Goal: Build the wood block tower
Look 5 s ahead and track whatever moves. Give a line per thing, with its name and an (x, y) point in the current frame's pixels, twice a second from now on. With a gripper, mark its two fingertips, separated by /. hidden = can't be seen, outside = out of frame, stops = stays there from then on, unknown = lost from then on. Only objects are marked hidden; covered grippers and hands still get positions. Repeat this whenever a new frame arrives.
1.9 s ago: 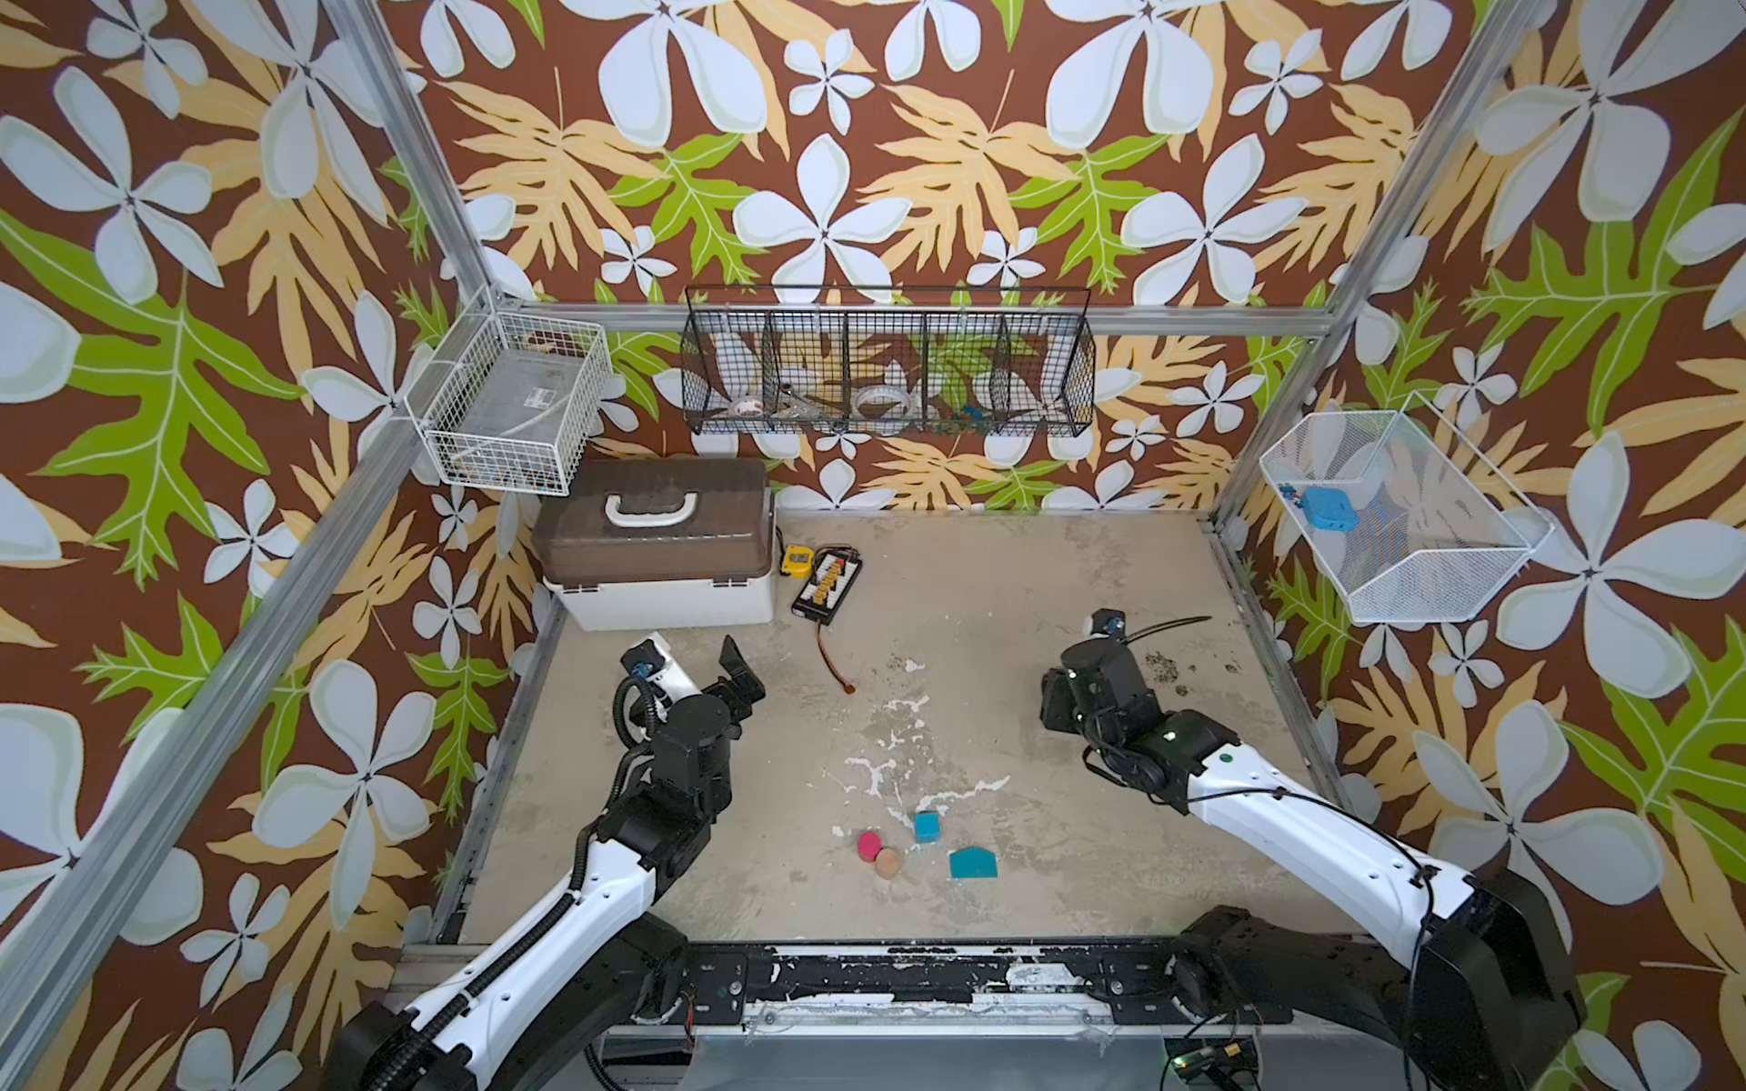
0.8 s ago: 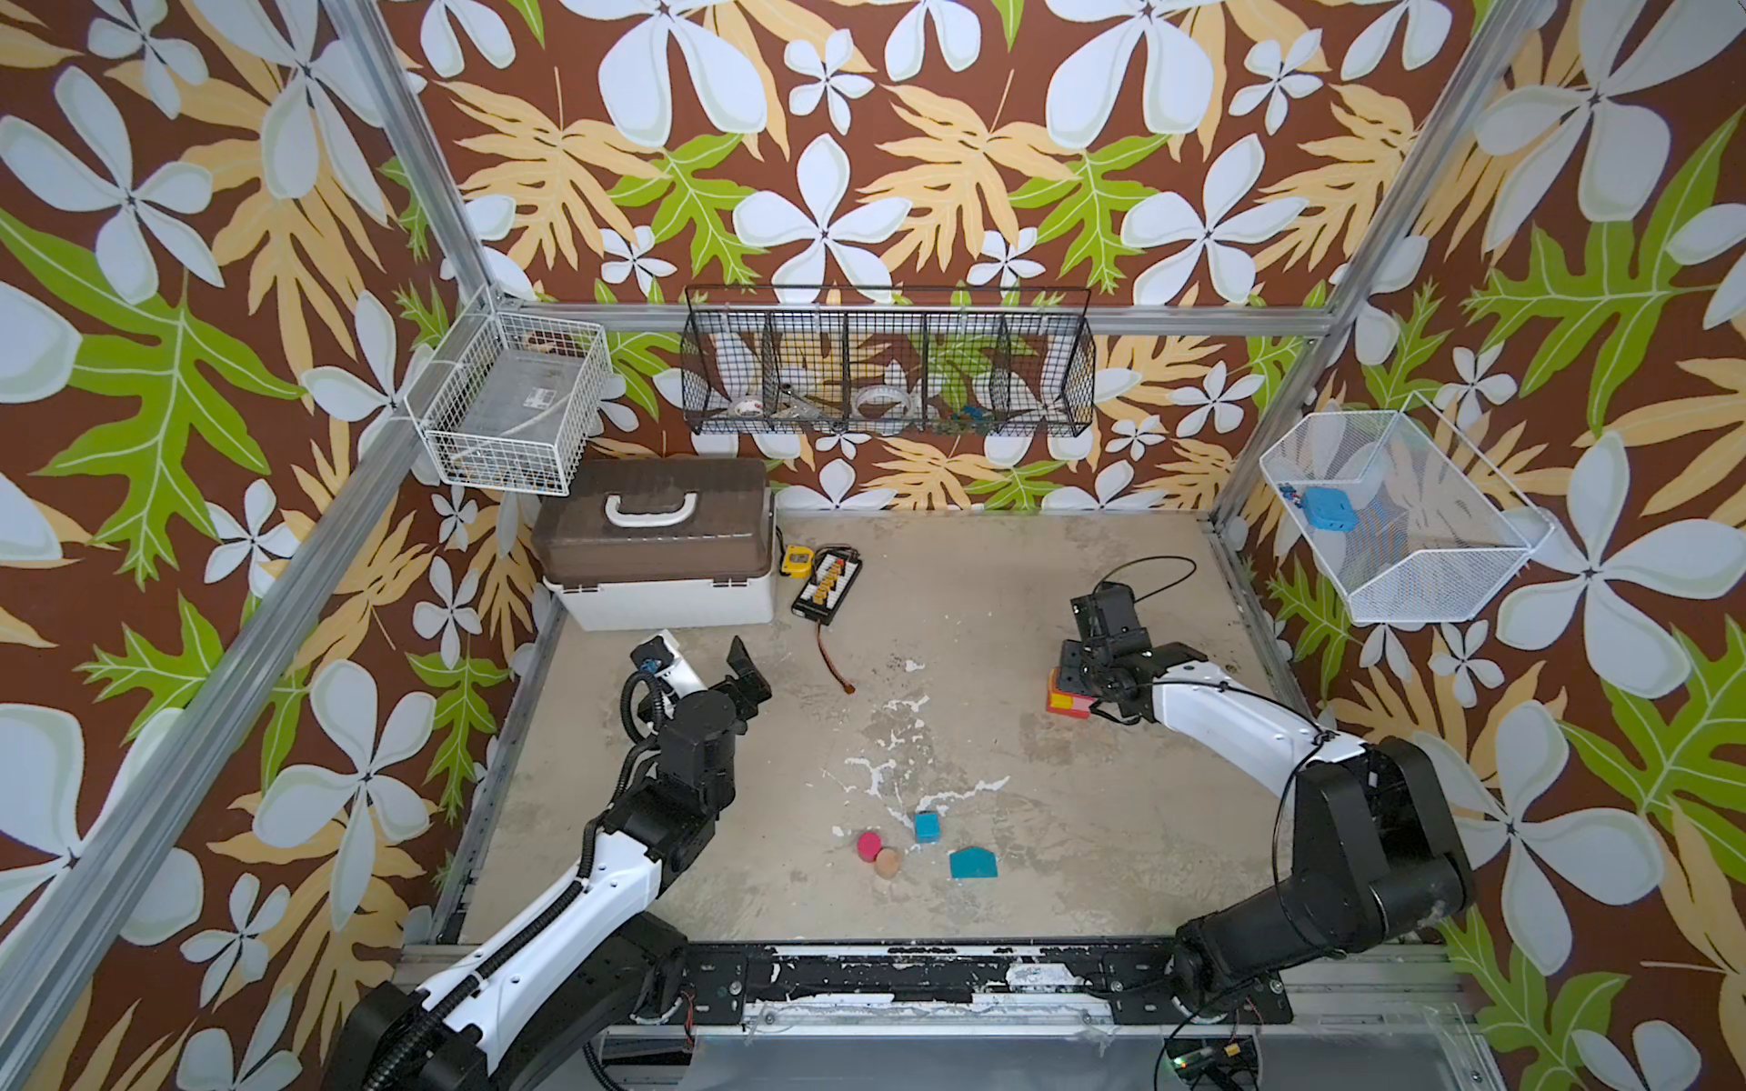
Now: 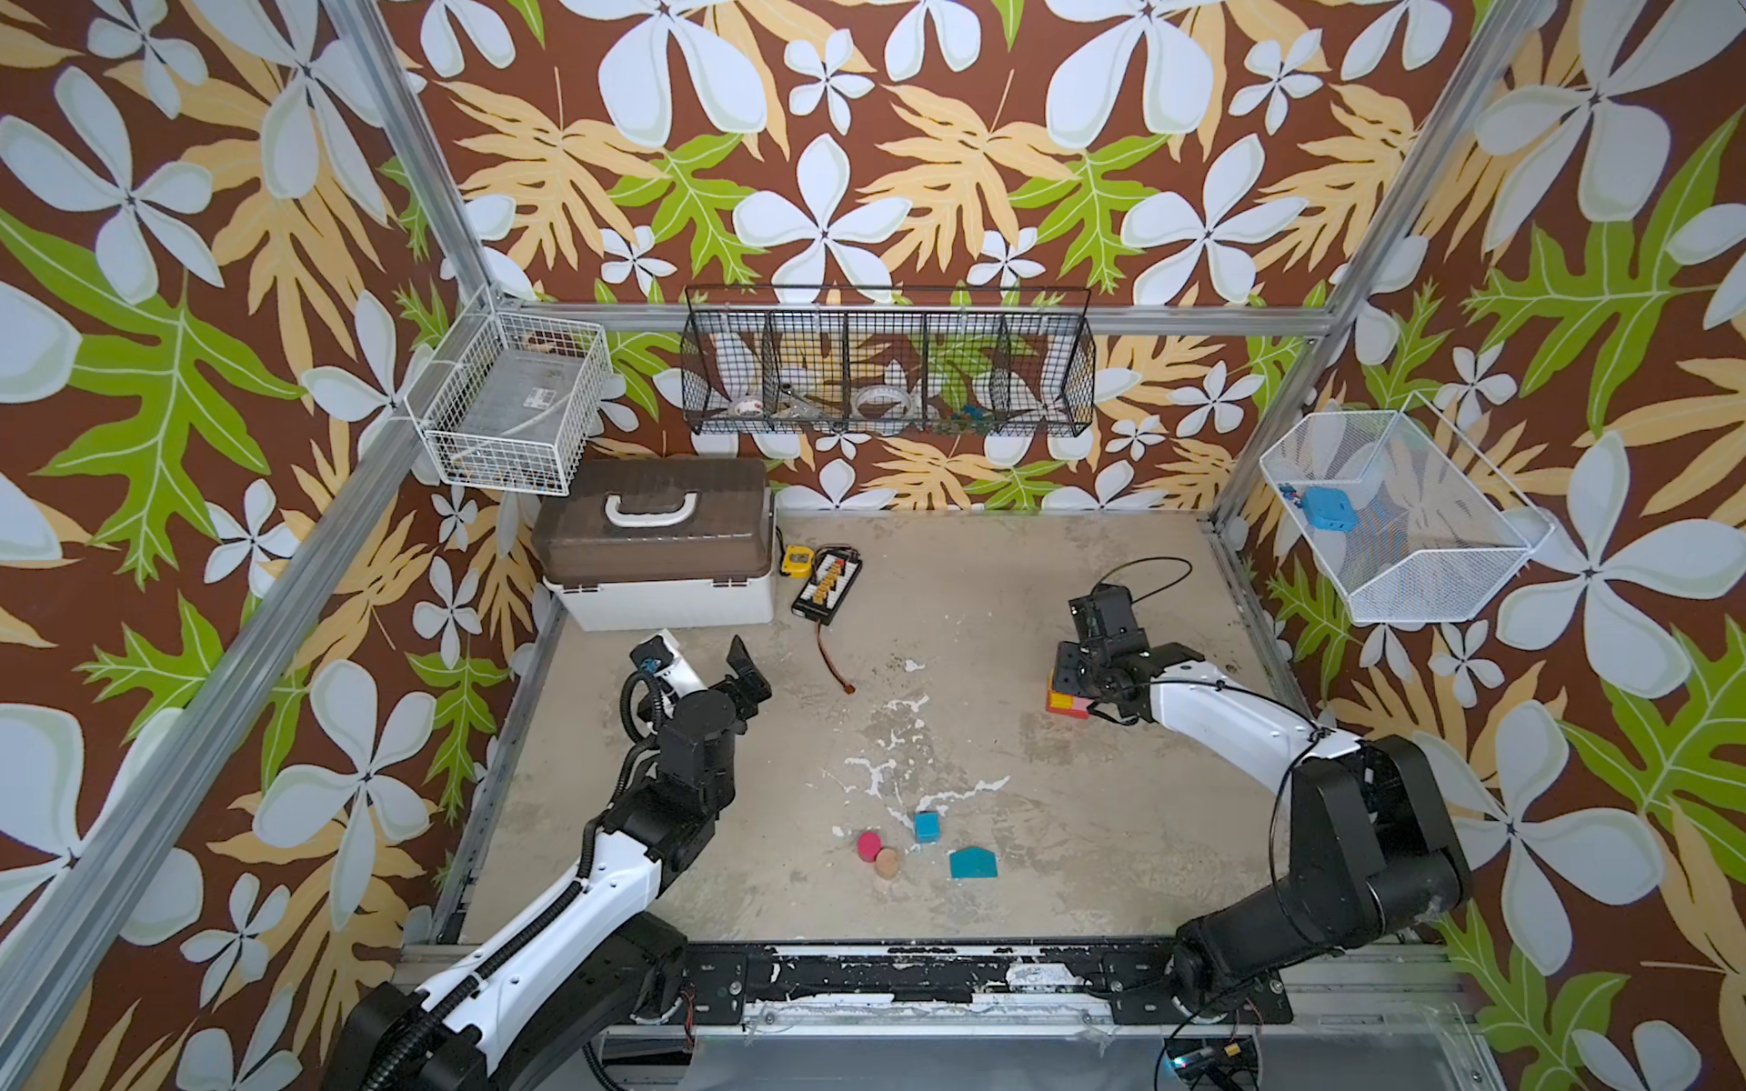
robot's right gripper: (1062, 667)/(1097, 673) (1061, 669)/(1096, 675) (1059, 669)/(1096, 675) (1055, 669)/(1097, 676) (1057, 667)/(1103, 676) (1053, 654)/(1108, 662) (925, 775)/(976, 757) (879, 849)/(919, 827) (874, 885)/(909, 863) (877, 867)/(904, 852) (885, 848)/(899, 840)

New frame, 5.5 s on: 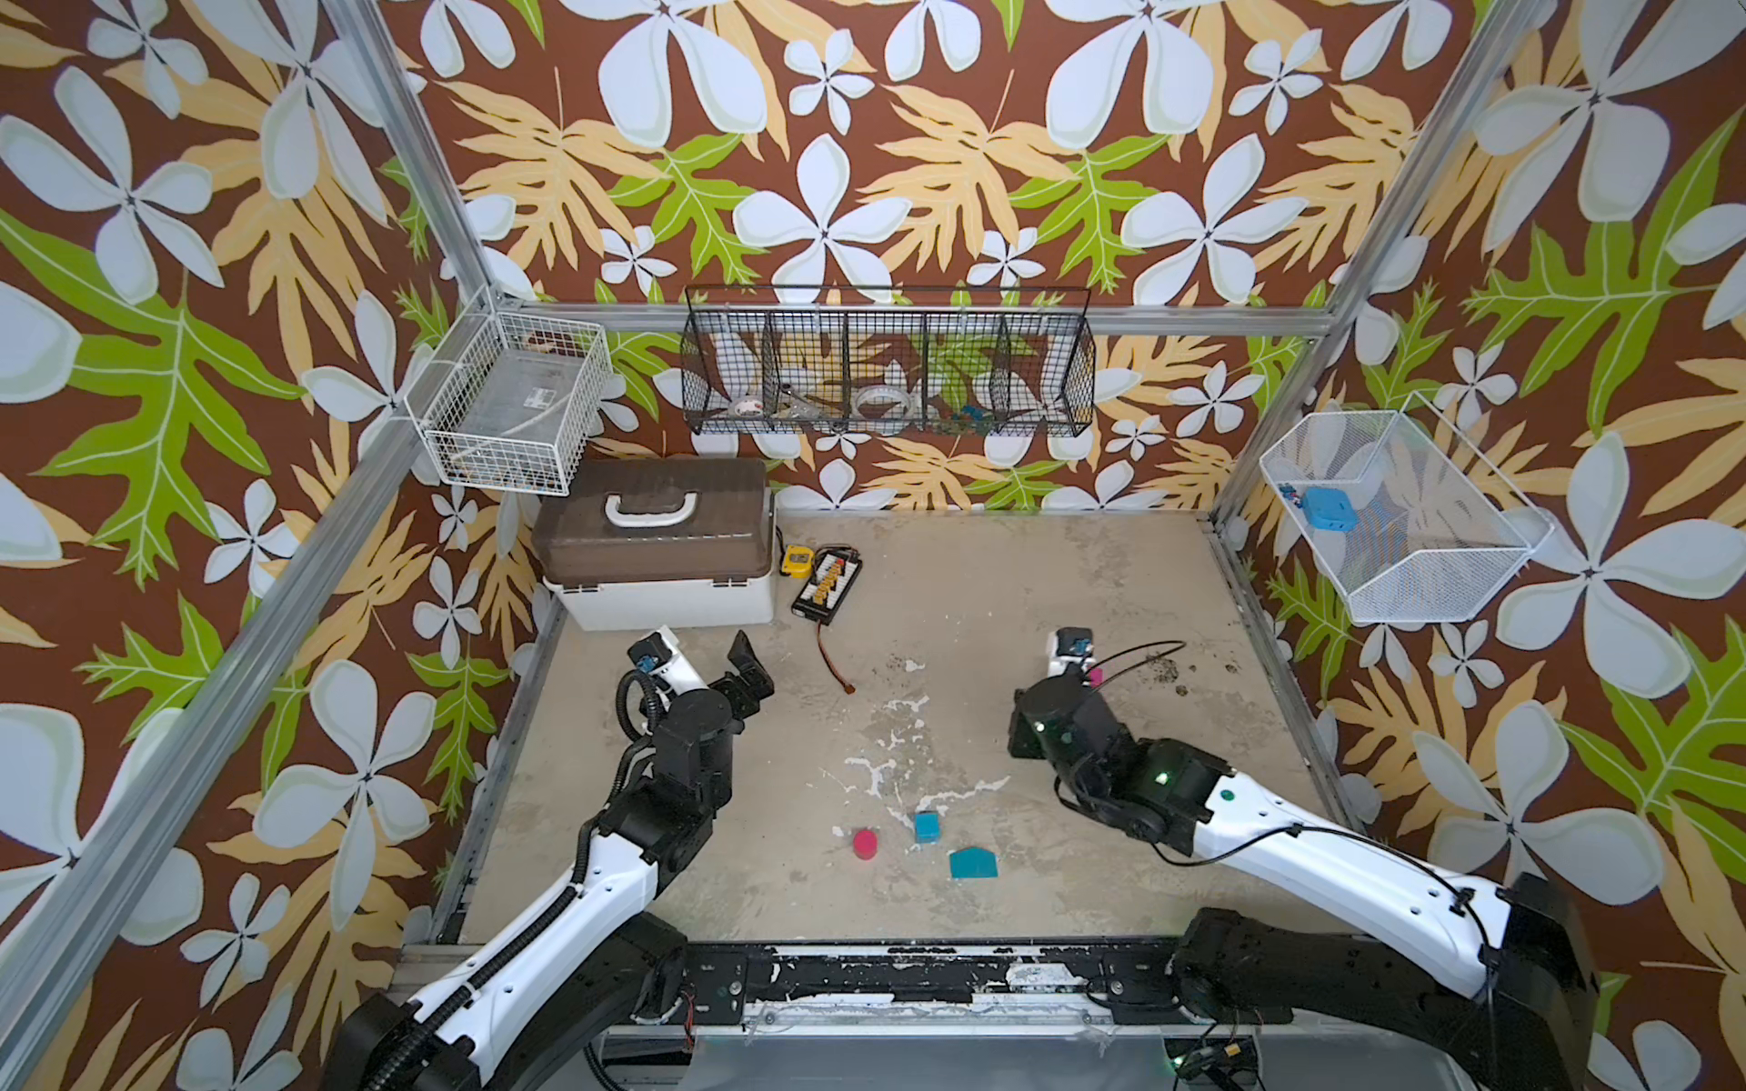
robot's right gripper: (1019, 695)/(1034, 696) (1066, 655)/(1081, 658) (1084, 665)/(1099, 667) (1085, 668)/(1100, 670) (1083, 667)/(1097, 669) (1083, 666)/(1097, 667) (1075, 662)/(1106, 666) (1041, 669)/(1087, 673) (885, 808)/(934, 779) (834, 869)/(875, 839) (843, 859)/(881, 833)

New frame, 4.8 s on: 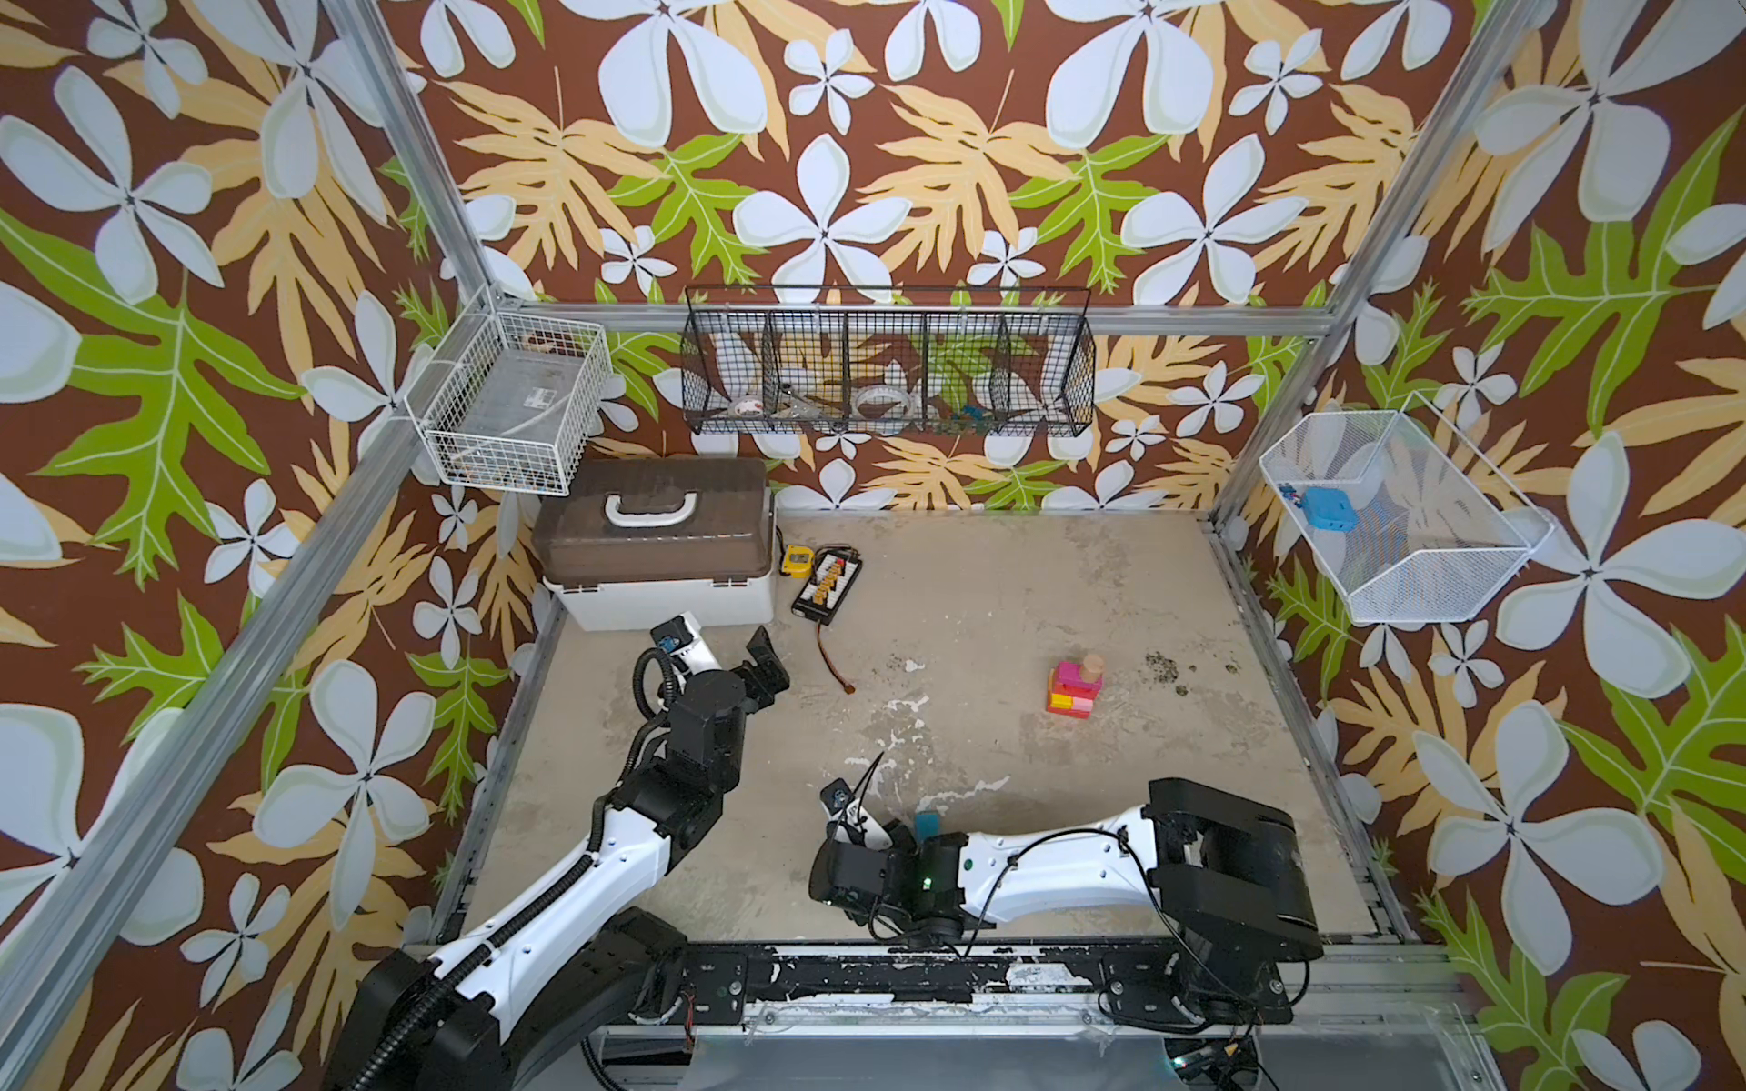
robot's right gripper: (837, 867)/(877, 838) (846, 852)/(871, 835) (851, 837)/(868, 827) (965, 722)/(983, 719) (1025, 671)/(1044, 671) (1040, 662)/(1058, 663) (1052, 665)/(1070, 667) stops

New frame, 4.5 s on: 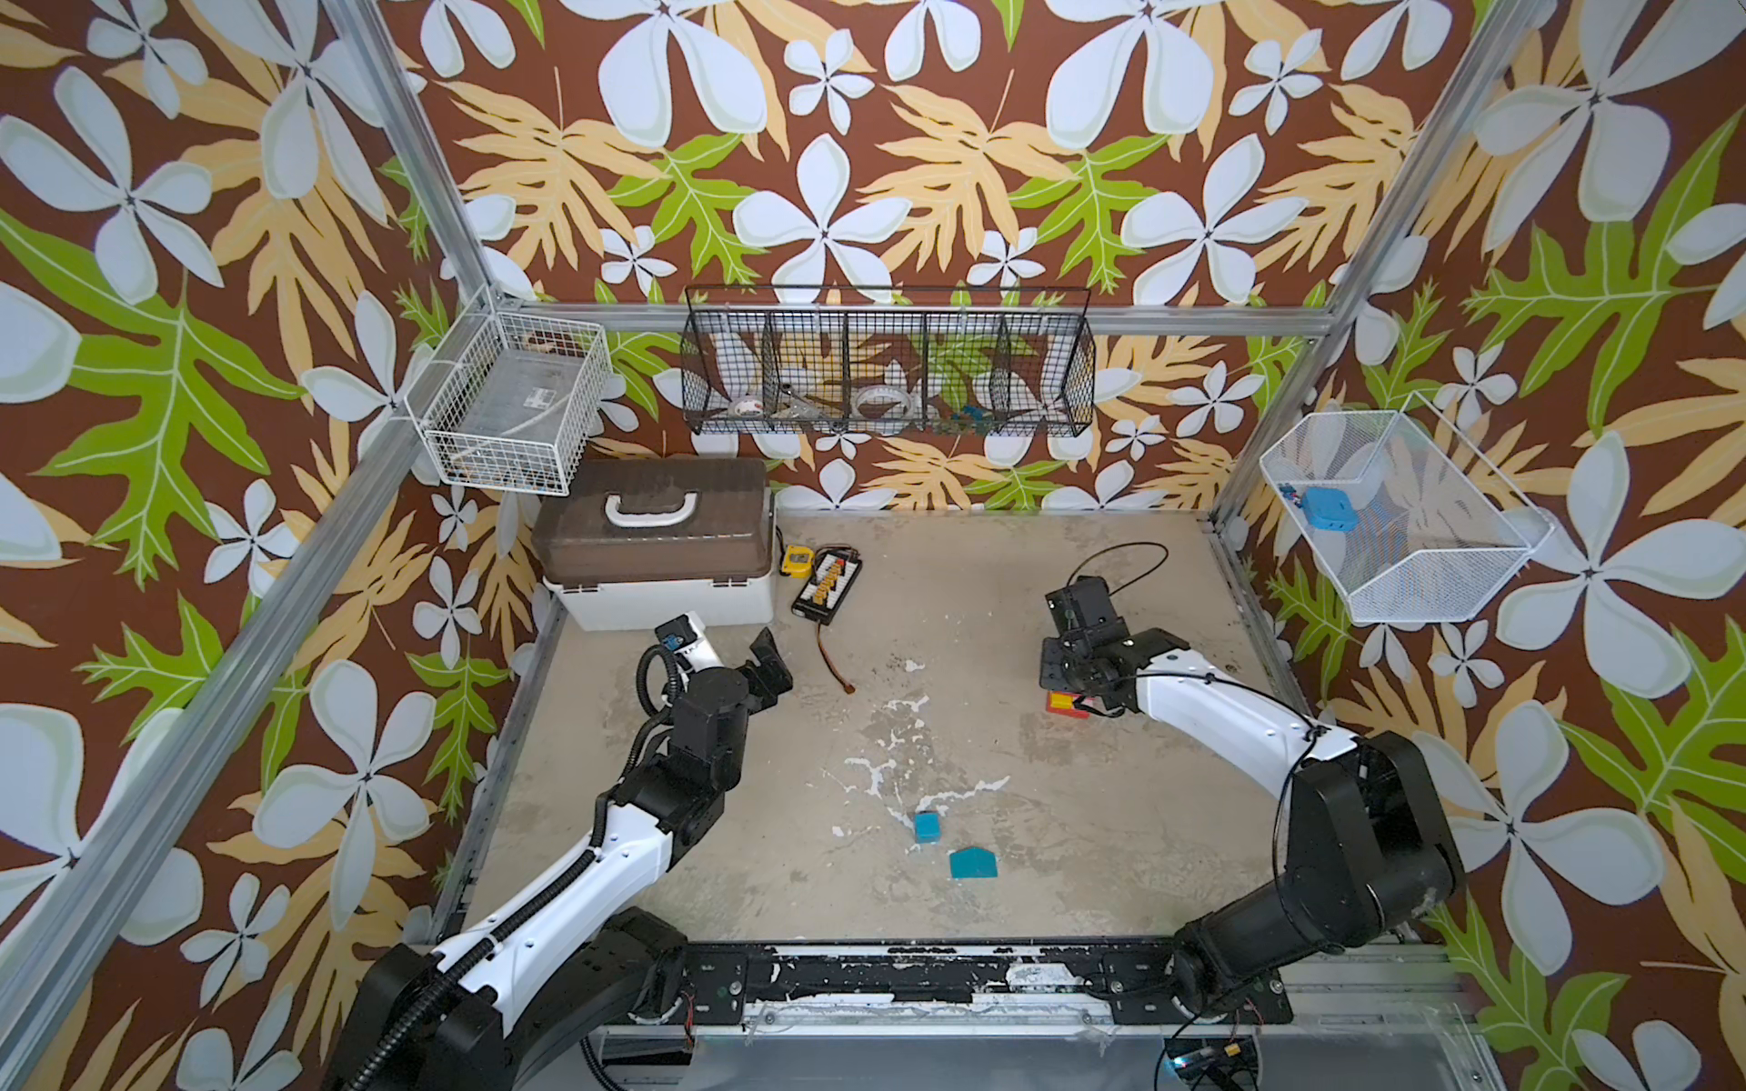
robot's left gripper: (706, 659)/(769, 633) (706, 659)/(769, 633) (707, 659)/(769, 633) (708, 660)/(770, 634) (707, 658)/(769, 632) (704, 658)/(767, 632) (706, 660)/(768, 633) (706, 659)/(769, 633) (712, 660)/(775, 634) (742, 653)/(805, 635) (753, 647)/(815, 632)
robot's right gripper: (1059, 664)/(1076, 666) (1055, 664)/(1077, 666) (1055, 658)/(1080, 661) (1052, 646)/(1087, 651) (951, 750)/(995, 740) (911, 828)/(956, 811) (904, 837)/(940, 824) (910, 833)/(929, 827) (943, 781)/(962, 777) (1023, 674)/(1042, 675) (1074, 651)/(1093, 653)

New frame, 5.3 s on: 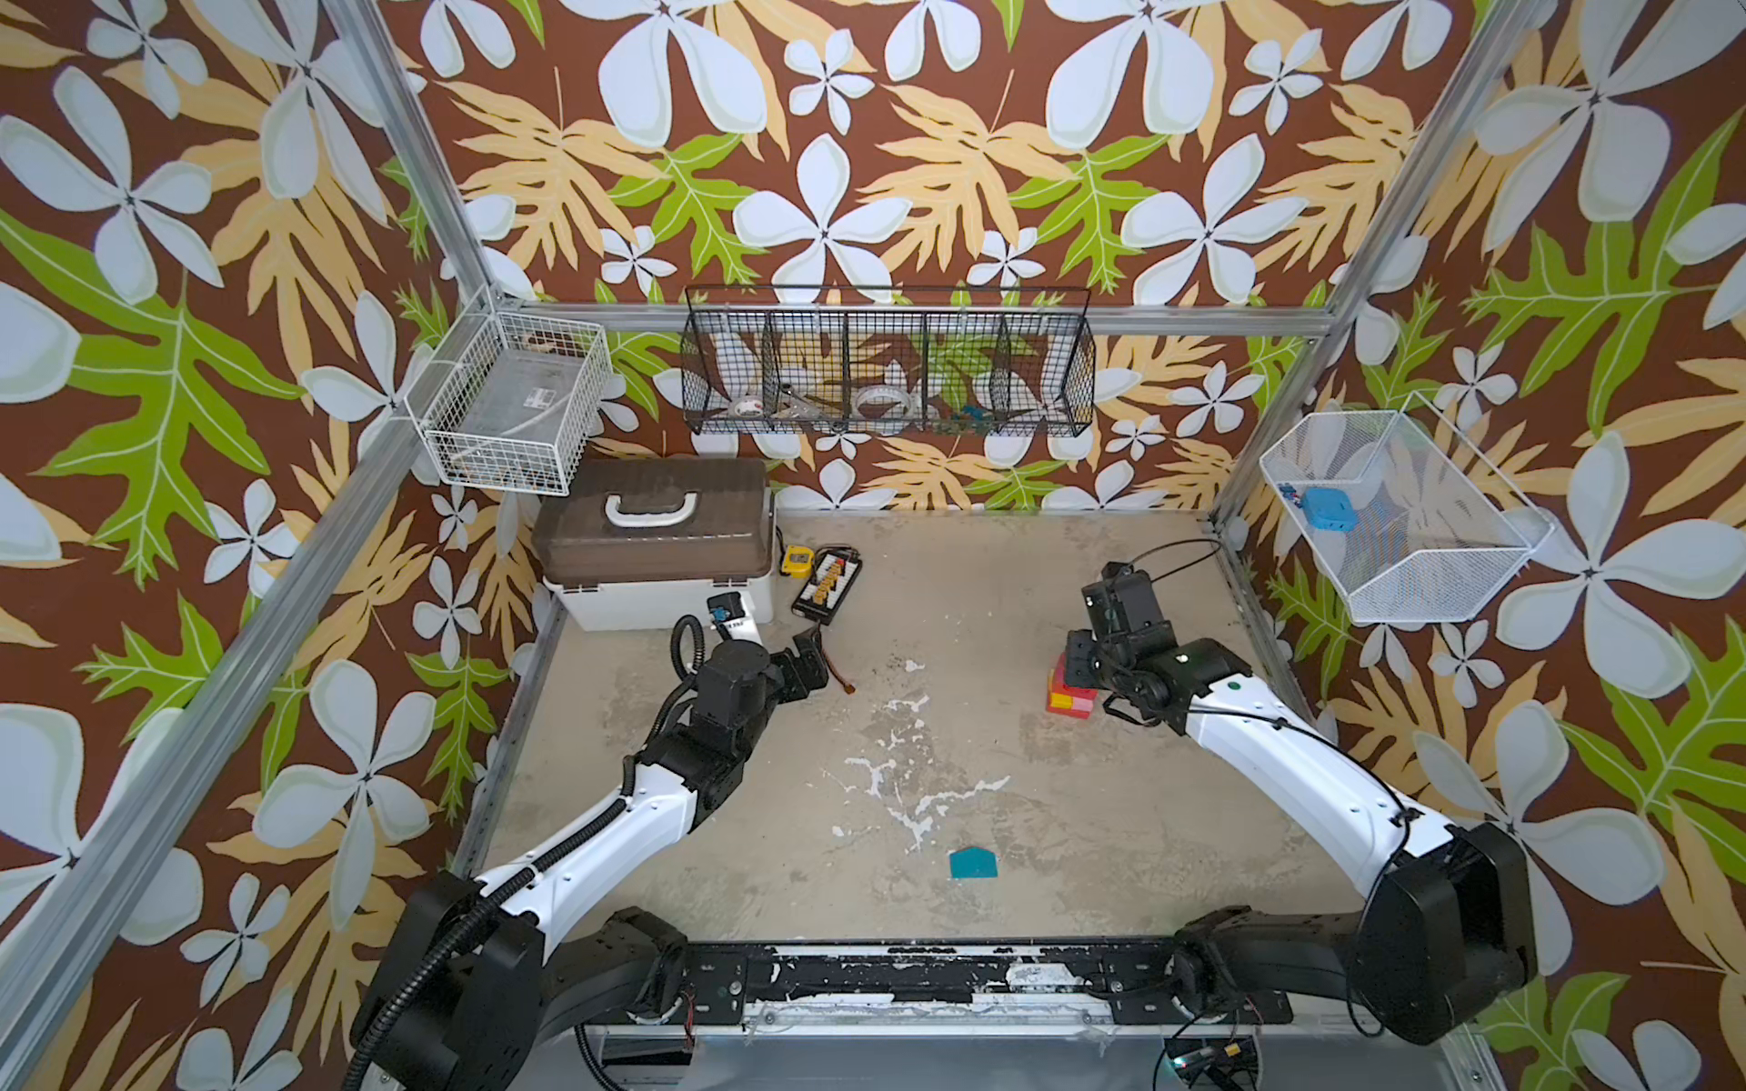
robot's right gripper: (1079, 651)/(1097, 653) (1077, 645)/(1095, 647) (1080, 655)/(1099, 657) (1078, 652)/(1096, 654) (1078, 651)/(1096, 653) (1077, 651)/(1098, 653) (1074, 651)/(1102, 654) (1076, 640)/(1103, 643) (1077, 640)/(1105, 644) (1078, 640)/(1106, 643) (1035, 705)/(1089, 698)

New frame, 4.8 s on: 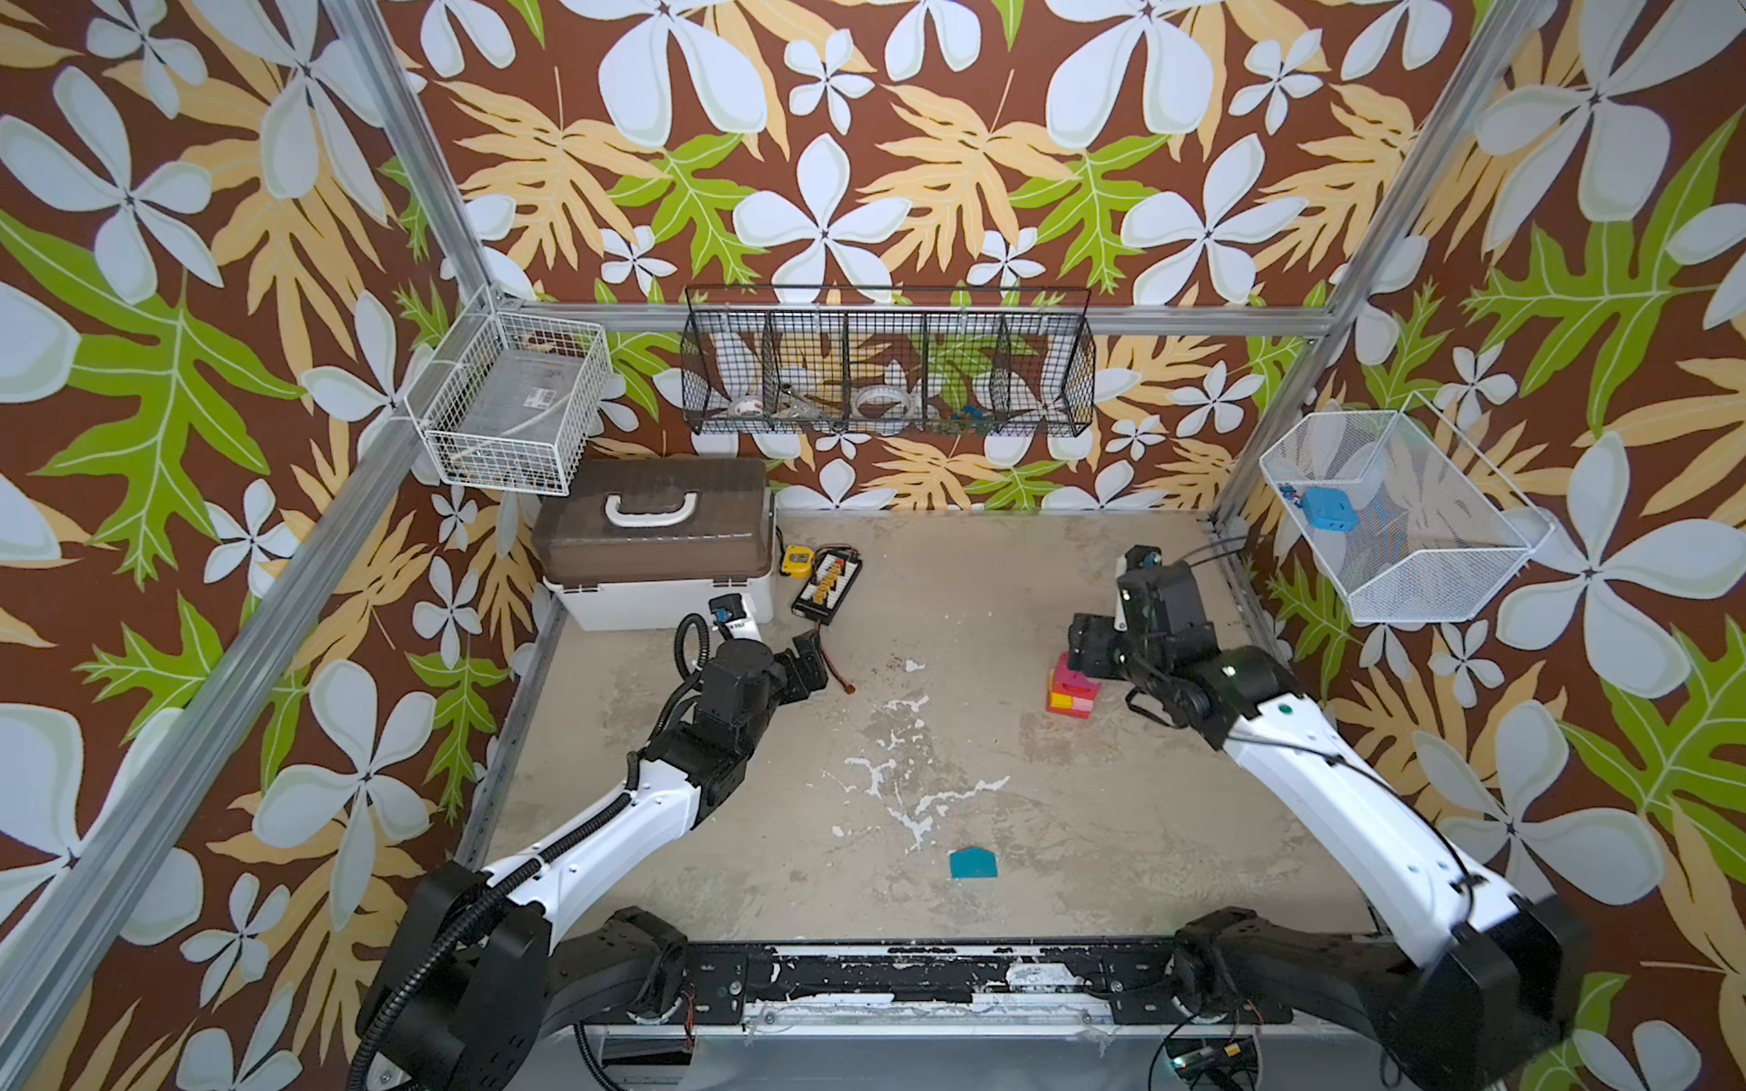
teal roof-shaped block: (971, 862) (971, 862) (971, 862) (971, 862) (970, 859) (965, 839) (971, 783) (1022, 700) (1071, 655) (1097, 644) (1092, 639)
robot's right gripper: (1069, 633)/(1127, 639) (995, 779)/(1024, 733) (975, 863)/(968, 802) (996, 891)/(989, 836) (974, 882)/(969, 833) (959, 860)/(958, 843) (955, 786)/(954, 767) (1022, 722)/(1021, 704) (1070, 671)/(1070, 654) (1088, 657)/(1089, 641) (1083, 654)/(1084, 638)

